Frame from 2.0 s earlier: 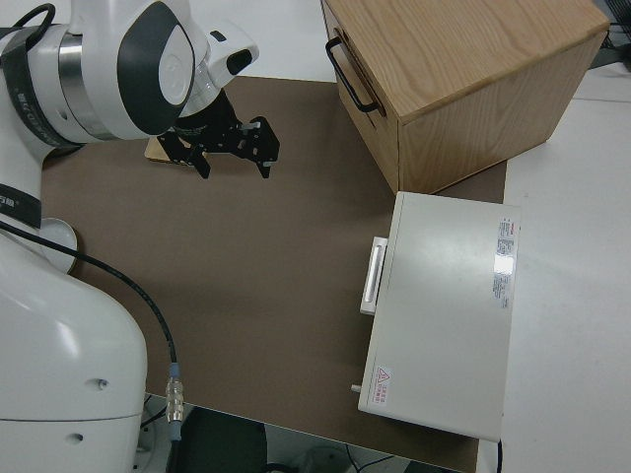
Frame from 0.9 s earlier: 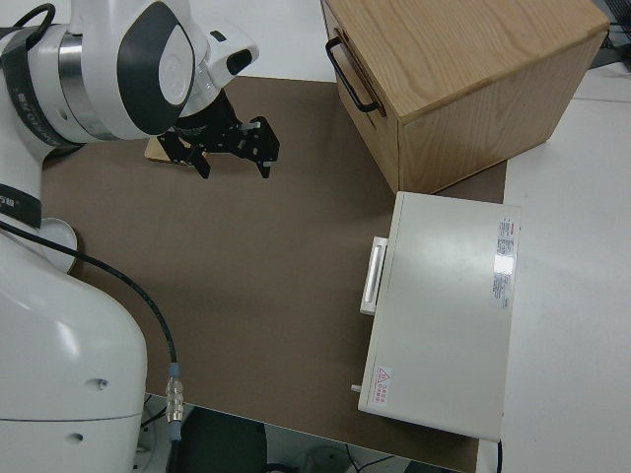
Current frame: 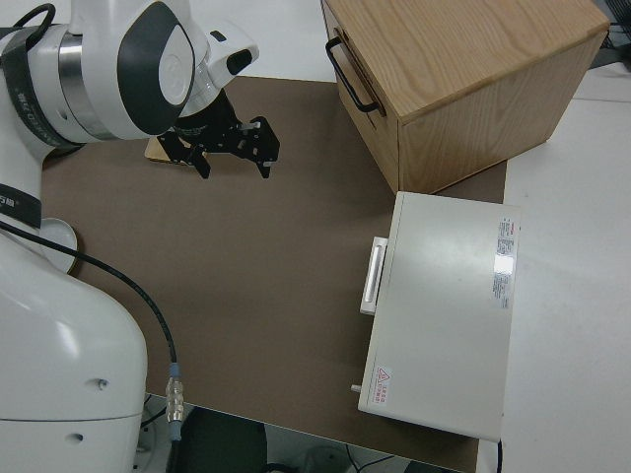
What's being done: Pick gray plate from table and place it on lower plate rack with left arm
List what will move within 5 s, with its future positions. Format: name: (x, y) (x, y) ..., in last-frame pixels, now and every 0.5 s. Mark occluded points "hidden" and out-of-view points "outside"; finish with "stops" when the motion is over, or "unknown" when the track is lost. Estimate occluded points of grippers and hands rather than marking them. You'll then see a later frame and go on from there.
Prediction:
gray plate: (46, 250) (46, 250) (46, 250) (46, 250) (46, 250) (46, 250) (46, 249) (44, 240) (42, 231) (40, 225) hidden

